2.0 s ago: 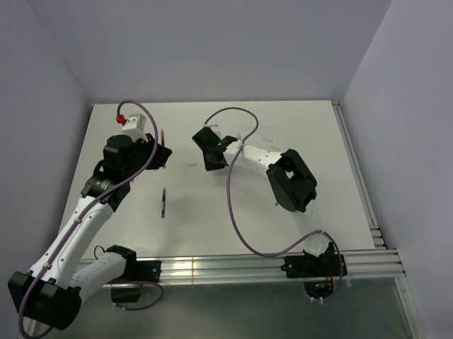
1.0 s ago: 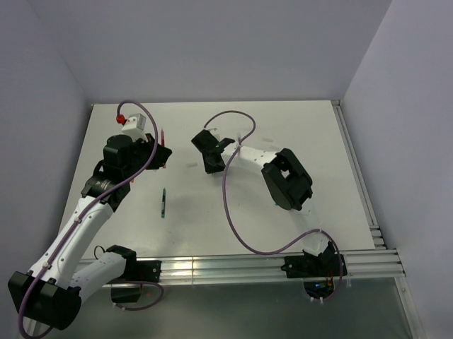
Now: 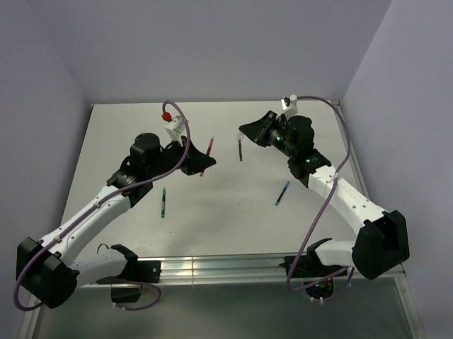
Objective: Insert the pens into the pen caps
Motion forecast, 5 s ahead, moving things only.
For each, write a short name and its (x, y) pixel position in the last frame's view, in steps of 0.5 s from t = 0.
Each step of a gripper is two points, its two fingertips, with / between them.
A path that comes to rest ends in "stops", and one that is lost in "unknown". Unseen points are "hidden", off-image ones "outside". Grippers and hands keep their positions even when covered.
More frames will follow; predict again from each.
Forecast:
red pen: (207, 157) (221, 161) (229, 164) (229, 165) (228, 164) (226, 162) (226, 162) (225, 162) (225, 162) (226, 164) (226, 165)
clear pen cap: (241, 133) (241, 132) (239, 132) (236, 134) (235, 134) stops
robot's left gripper: (213, 159)/(214, 159) (233, 167)/(234, 167) (236, 168)/(237, 168) (236, 169)/(237, 169) (235, 168)/(235, 168) (233, 167)/(234, 167) (232, 166)/(233, 166) (232, 166)/(233, 166) (231, 166)/(233, 166) (232, 167)/(233, 168) (233, 170)/(234, 170)
robot's right gripper: (240, 127)/(241, 128) (244, 122)/(244, 122) (240, 125)/(241, 125) (235, 127)/(236, 128) (235, 127)/(236, 128) (233, 129)/(234, 129) (232, 129)/(233, 130) (230, 131)/(231, 131) (231, 130)/(232, 130) stops

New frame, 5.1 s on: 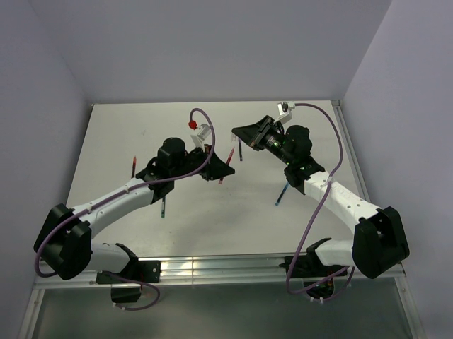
red pen: (226, 166) (226, 165) (225, 164) (225, 164) (224, 163) (224, 162) (219, 160) (219, 160) (215, 162) (211, 164) (206, 163)
clear pen cap: (233, 136) (233, 136) (232, 137) (231, 138) (230, 139) (228, 140) (223, 141) (222, 142) (217, 144) (213, 146) (208, 146)
robot's left gripper: (233, 170)/(234, 170) (232, 169)/(233, 169) (231, 168)/(232, 169) (231, 168)/(232, 168) (230, 167)/(231, 167) (230, 166)/(231, 167) (226, 164)/(227, 164) (225, 164)/(226, 164) (221, 165)/(222, 166) (216, 167)/(217, 167) (212, 166)/(213, 167)
robot's right gripper: (234, 129)/(235, 129) (234, 129)/(235, 129) (233, 130)/(233, 130) (231, 131)/(232, 131) (231, 131)/(231, 132) (228, 134)/(229, 134) (223, 134)/(224, 135) (221, 135)/(222, 135) (216, 138)/(217, 138) (212, 140)/(213, 140) (207, 140)/(208, 140)

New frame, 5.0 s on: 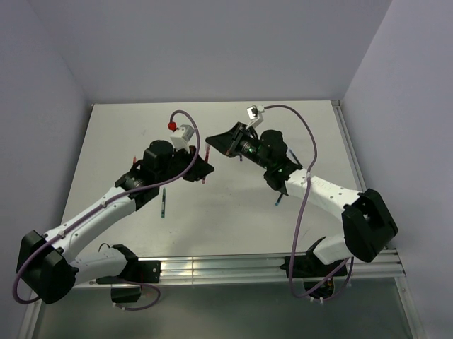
red pen: (206, 163) (200, 162) (196, 160) (193, 161) (192, 162) (190, 161) (189, 159) (190, 159) (202, 160) (233, 155) (247, 149)
clear pen cap: (207, 145) (200, 144) (196, 142) (193, 144) (192, 145) (191, 143) (190, 142) (190, 141) (202, 144) (233, 141) (246, 136)
robot's left gripper: (210, 166)/(212, 166) (204, 165)/(205, 165) (200, 162)/(202, 162) (198, 163)/(199, 163) (196, 164)/(198, 164) (191, 166)/(192, 167) (191, 167)/(192, 168) (189, 149)/(195, 150) (188, 137)/(198, 140) (171, 145)/(183, 146) (161, 147)/(174, 146)
robot's right gripper: (206, 140)/(207, 140) (198, 139)/(199, 139) (194, 137)/(194, 137) (191, 139)/(192, 139) (190, 141)/(191, 141) (186, 145)/(187, 144) (185, 145)/(186, 145) (188, 140)/(189, 140) (202, 129)/(203, 129) (244, 135)/(245, 135) (246, 131)/(247, 131)

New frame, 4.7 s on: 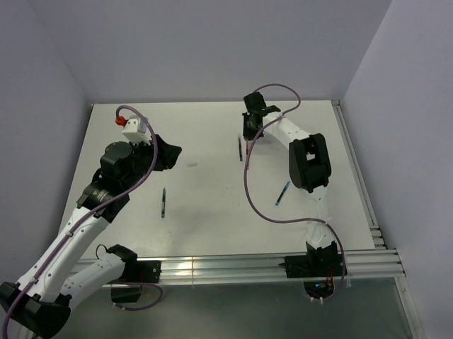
robot's left gripper: (168, 147)/(179, 147) (160, 147)/(170, 145) (156, 147)/(167, 144) (157, 147)/(168, 145) (158, 148)/(169, 145) (158, 148)/(169, 146) (161, 149)/(171, 147) (163, 149)/(173, 148) stops
robot's right gripper: (247, 139)/(248, 139) (245, 132)/(246, 132) (245, 133)/(246, 133) (245, 133)/(247, 133) (244, 134)/(248, 134) (256, 133)/(260, 133) (288, 155)/(292, 156) (293, 152)/(300, 154) (290, 151)/(299, 153) (291, 152)/(298, 154) (293, 153)/(293, 153)

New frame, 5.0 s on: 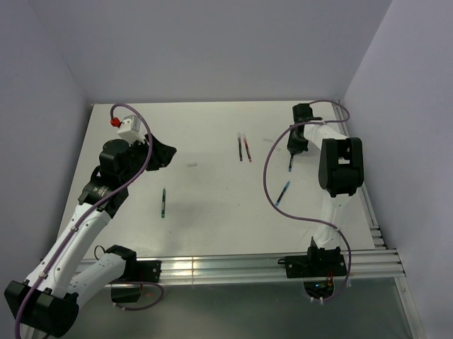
dark blue pen: (292, 159) (290, 155) (240, 147) (197, 145) (182, 148) (176, 150) (173, 149) (166, 149) stops
robot's left gripper: (165, 150)/(175, 149) (168, 151)/(178, 150) (177, 152)/(187, 152) (179, 152)/(188, 152) (179, 152)/(188, 152) (182, 152)/(185, 152) (181, 151)/(182, 151) (171, 150)/(172, 150) stops
robot's right gripper: (293, 153)/(293, 153) (294, 154)/(294, 154) (243, 132)/(243, 132) (193, 137)/(193, 137) (181, 137)/(181, 137) (176, 140)/(176, 140) (174, 137)/(176, 138) (200, 129)/(207, 130) (264, 128)/(269, 129) (273, 145)/(278, 145) (276, 152)/(276, 152)

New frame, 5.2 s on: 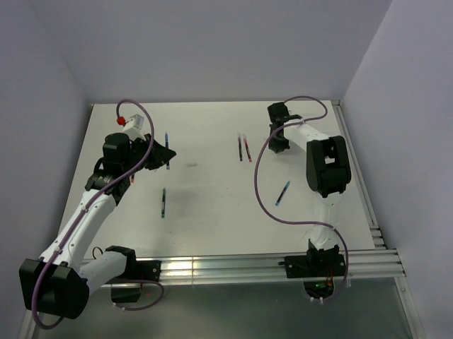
robot's right gripper: (277, 151)/(277, 151) (279, 145)/(279, 145) (278, 154)/(278, 154) (279, 153)/(279, 153) (278, 146)/(278, 146) (281, 146)/(281, 146) (279, 151)/(279, 151) (279, 152)/(279, 152) (281, 148)/(281, 148) (279, 142)/(279, 142) (279, 140)/(279, 140)

